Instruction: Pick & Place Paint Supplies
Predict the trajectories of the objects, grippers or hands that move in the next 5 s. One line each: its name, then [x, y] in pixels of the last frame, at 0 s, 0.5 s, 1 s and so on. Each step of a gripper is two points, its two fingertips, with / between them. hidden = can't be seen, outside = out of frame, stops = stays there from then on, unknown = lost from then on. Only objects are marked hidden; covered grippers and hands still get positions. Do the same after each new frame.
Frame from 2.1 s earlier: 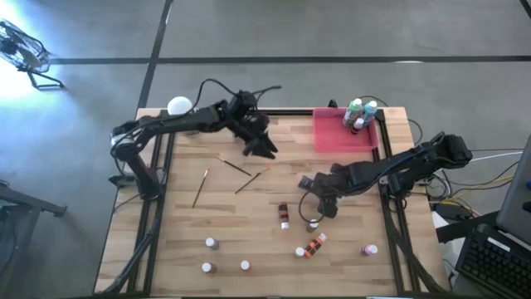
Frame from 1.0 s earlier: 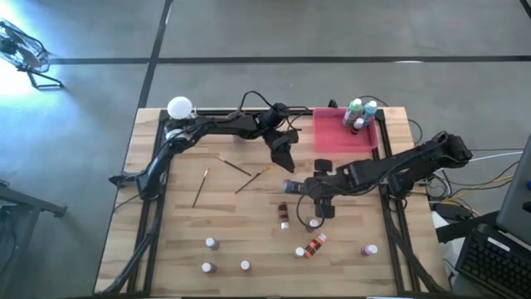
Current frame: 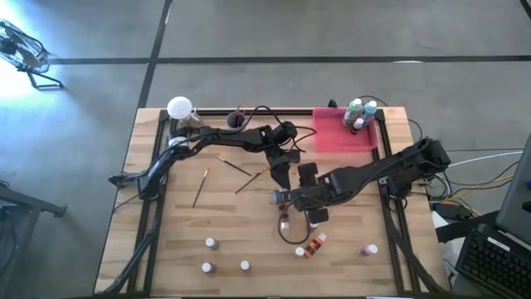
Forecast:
dark blue paint bottle with white cap: [289, 196] [289, 193] [288, 192] [289, 191] [293, 188] [301, 183] [312, 176] [320, 169] stops
robot's left gripper: [289, 195]/[290, 192] [289, 201]/[288, 197] [288, 206]/[288, 202] [288, 205]/[289, 202] [288, 202]/[287, 199] [288, 201]/[286, 199] [305, 191]/[301, 195] [320, 183]/[316, 191] [324, 174]/[322, 184] [327, 171]/[325, 181] [329, 172]/[325, 183]
robot's right gripper: [302, 194]/[300, 184] [303, 193]/[301, 182] [303, 193]/[301, 183] [303, 193]/[301, 183] [310, 194]/[309, 181] [323, 190]/[325, 176] [334, 170]/[342, 159] [336, 168]/[344, 157] [331, 170]/[340, 156] [329, 176]/[339, 159] [330, 171]/[339, 157]

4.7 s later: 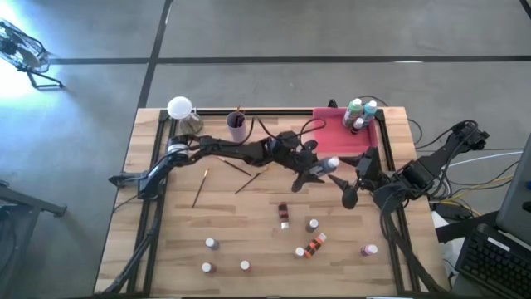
dark blue paint bottle with white cap: [323, 167] [323, 169] [323, 168] [323, 168] [323, 167] [323, 167] [323, 166] [322, 163] [322, 156] [324, 147] [330, 137]
robot's left gripper: [328, 172]/[325, 182] [330, 172]/[326, 183] [330, 173]/[326, 183] [330, 173]/[326, 184] [330, 173]/[326, 183] [330, 173]/[326, 183] [330, 173]/[326, 183] [328, 162]/[326, 176] [311, 141]/[311, 160] [309, 140]/[309, 158] [303, 141]/[305, 158]
robot's right gripper: [329, 175]/[338, 159] [330, 169]/[338, 157] [330, 166]/[337, 157] [330, 166]/[336, 158] [329, 164]/[336, 155] [329, 164]/[336, 156] [331, 162]/[335, 158] [331, 162]/[335, 157] [332, 156]/[336, 151] [332, 147]/[337, 143] [336, 128]/[341, 126]

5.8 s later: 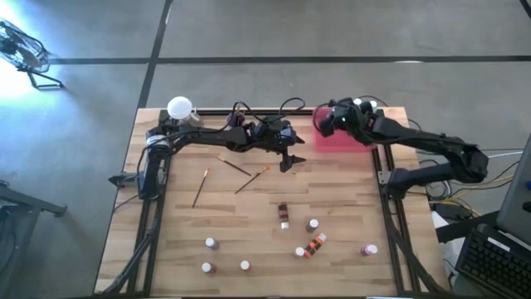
robot's left gripper: [304, 143]/[306, 160] [304, 143]/[306, 160] [304, 143]/[305, 160] [303, 144]/[305, 161] [303, 144]/[305, 161] [300, 144]/[301, 161] [257, 137]/[262, 155] [223, 142]/[232, 155] [212, 159]/[224, 166] [202, 167]/[216, 175] [202, 166]/[215, 174]
robot's right gripper: [333, 112]/[339, 110] [336, 108]/[341, 106] [334, 105]/[339, 103] [335, 106]/[343, 103] [338, 102]/[346, 99] [343, 91]/[352, 88] [320, 117]/[324, 111] [306, 145]/[308, 141] stops

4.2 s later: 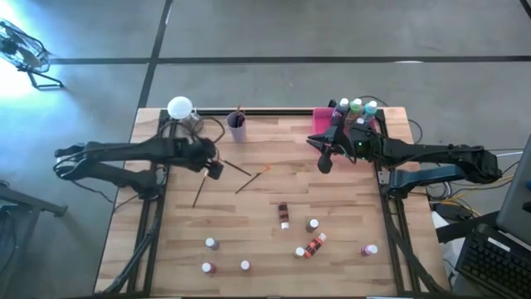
thin black paintbrush: [201, 188] [201, 188] [201, 188] [201, 188] [201, 188] [201, 188] [201, 188] [201, 188] [202, 184] [207, 178] [212, 173]
robot's left gripper: [205, 162]/[219, 169] [201, 168]/[215, 176] [201, 164]/[215, 172] [204, 166]/[215, 173] [207, 168]/[215, 172] [208, 170]/[214, 173] [209, 170]/[213, 173] [210, 171]/[212, 172] [212, 169]/[212, 169] [220, 163]/[220, 163] [223, 157]/[224, 157]

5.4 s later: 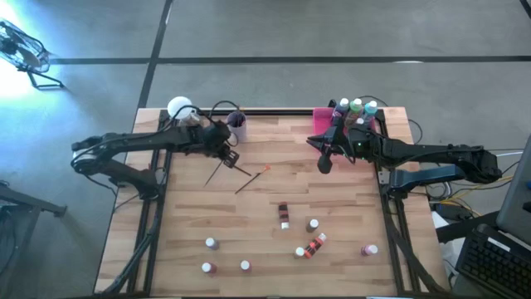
thin black paintbrush: [217, 168] [235, 133] [241, 112] [237, 105] [237, 111] [238, 118] stops
robot's left gripper: [230, 150]/[230, 150] [248, 119]/[248, 119] [244, 95]/[245, 95] [234, 87]/[234, 87] [230, 93]/[230, 93] [238, 102]/[238, 102] [241, 108]/[241, 108] [241, 112]/[242, 113] [240, 113]/[243, 115] [239, 101]/[245, 106] [247, 121]/[250, 127]

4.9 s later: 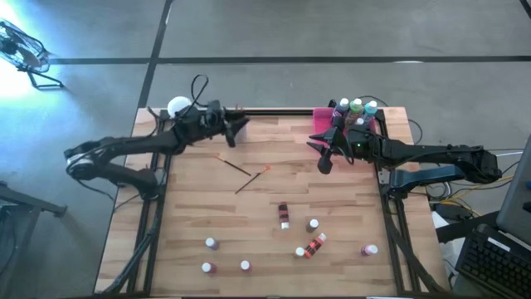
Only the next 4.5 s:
robot's left gripper: [247, 113]/[250, 118] [244, 143]/[248, 150] [225, 149]/[229, 155] [212, 146]/[218, 151] [209, 151]/[213, 158] [222, 158]/[226, 165] [241, 142]/[245, 148] [241, 142]/[245, 149] [242, 141]/[245, 148] [242, 138]/[246, 146]
robot's right gripper: [307, 143]/[309, 138] [306, 143]/[309, 137] [301, 146]/[304, 139] [299, 145]/[302, 140] [299, 142]/[301, 140] [294, 159]/[294, 155] [316, 185]/[316, 178] [322, 209]/[324, 199] [320, 221]/[322, 210] [316, 230]/[318, 218]

